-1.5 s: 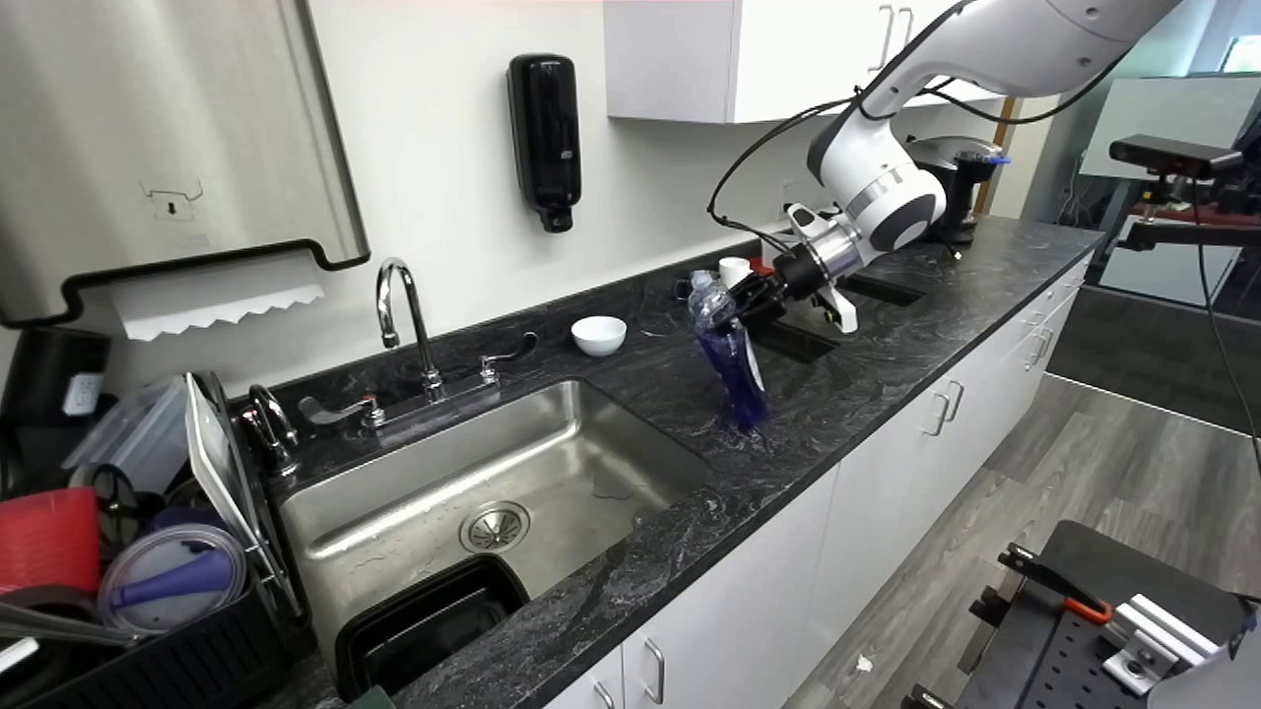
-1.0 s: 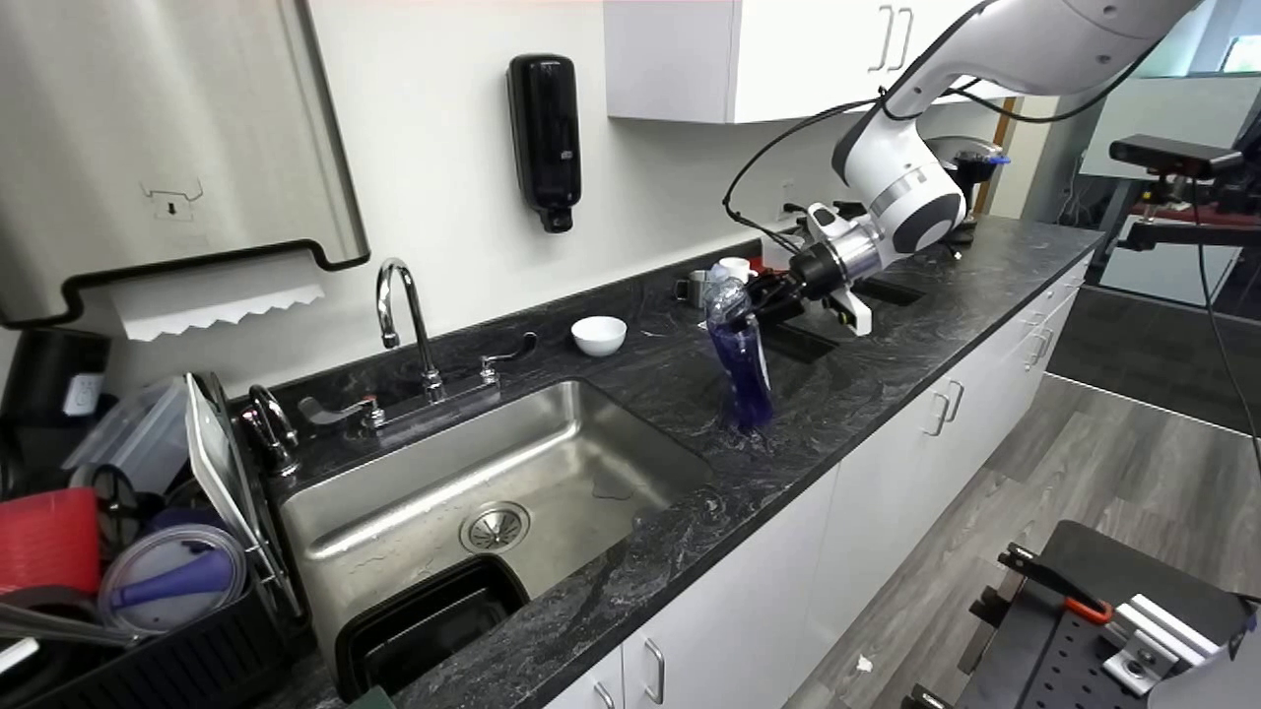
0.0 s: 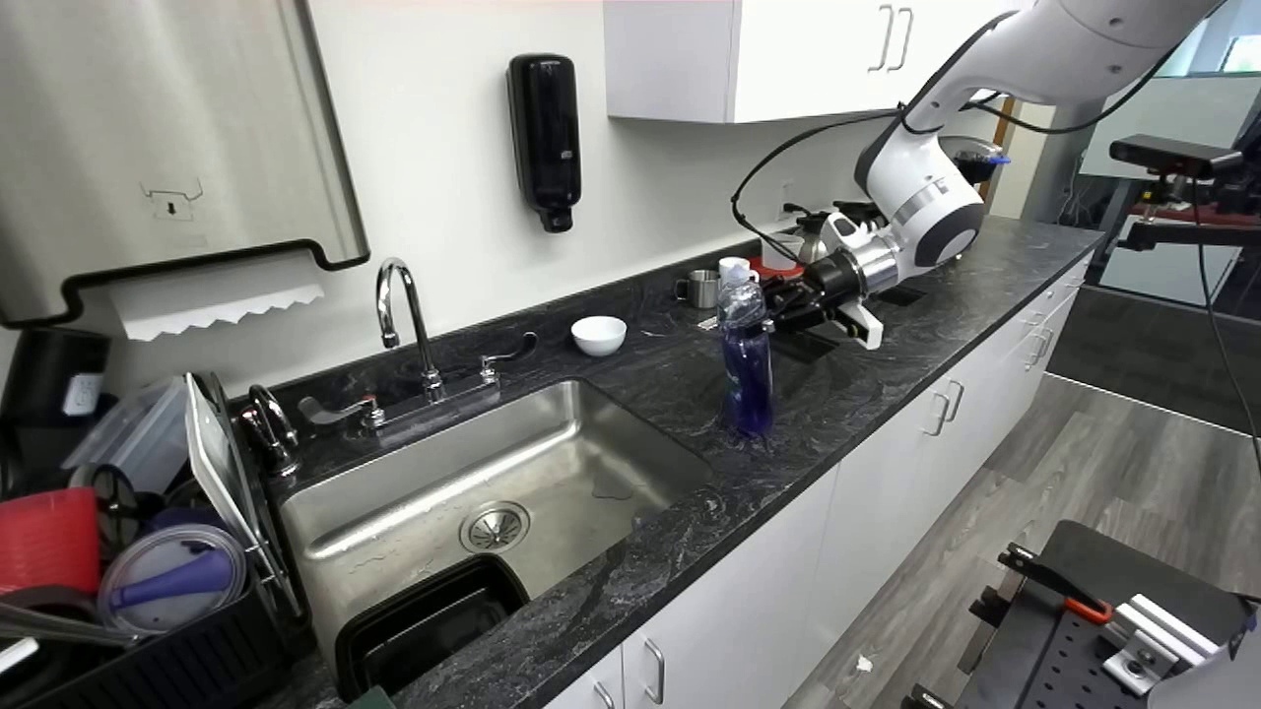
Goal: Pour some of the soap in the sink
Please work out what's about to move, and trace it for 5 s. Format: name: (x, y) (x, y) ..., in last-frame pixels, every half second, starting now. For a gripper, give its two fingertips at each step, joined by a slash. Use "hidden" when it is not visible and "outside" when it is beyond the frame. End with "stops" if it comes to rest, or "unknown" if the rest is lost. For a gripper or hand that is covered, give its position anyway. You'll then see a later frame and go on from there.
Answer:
gripper: (733, 321)/(746, 337) (737, 330)/(753, 347) (737, 338)/(754, 355) (737, 332)/(758, 353) (738, 313)/(767, 338) (741, 313)/(769, 338) (746, 313)/(775, 336) (755, 316)/(784, 338) (766, 315)/(795, 338) (777, 314)/(802, 336) (786, 308)/(806, 329)

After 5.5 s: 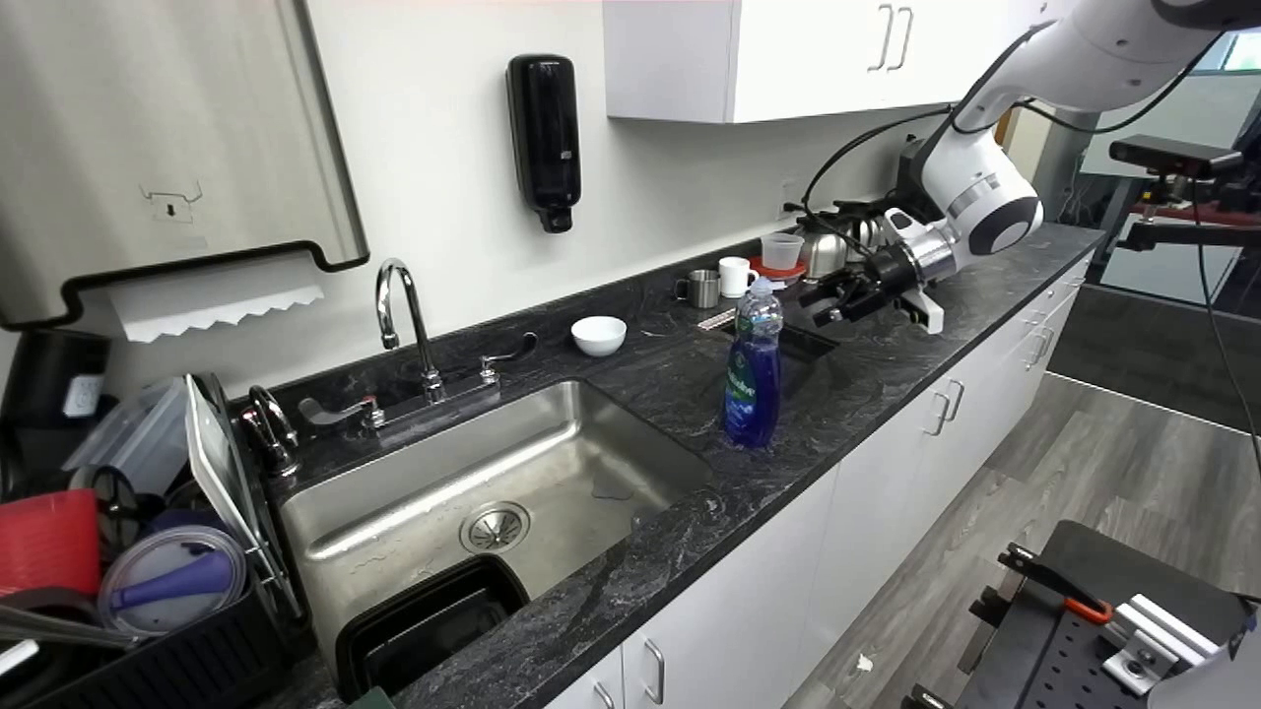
gripper: (801, 306)/(816, 325) (803, 307)/(812, 326) (795, 315)/(799, 335) (792, 328)/(793, 350) (799, 335)/(797, 357) (807, 333)/(797, 354) (816, 331)/(797, 348) (825, 330)/(800, 343) (833, 333)/(805, 345) (843, 341)/(816, 356) (846, 331)/(820, 345)

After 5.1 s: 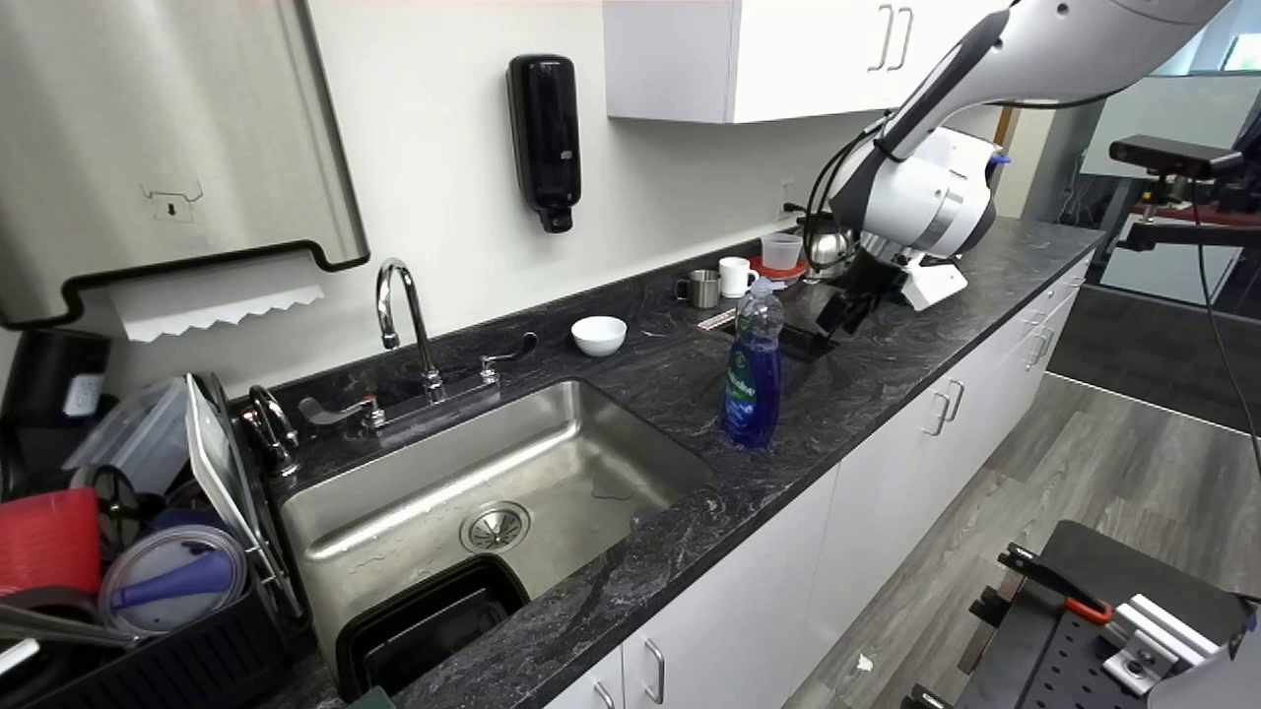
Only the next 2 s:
gripper: (846, 329)/(820, 344) (849, 322)/(826, 338) (855, 314)/(833, 331) (861, 305)/(839, 324) (865, 297)/(845, 316)

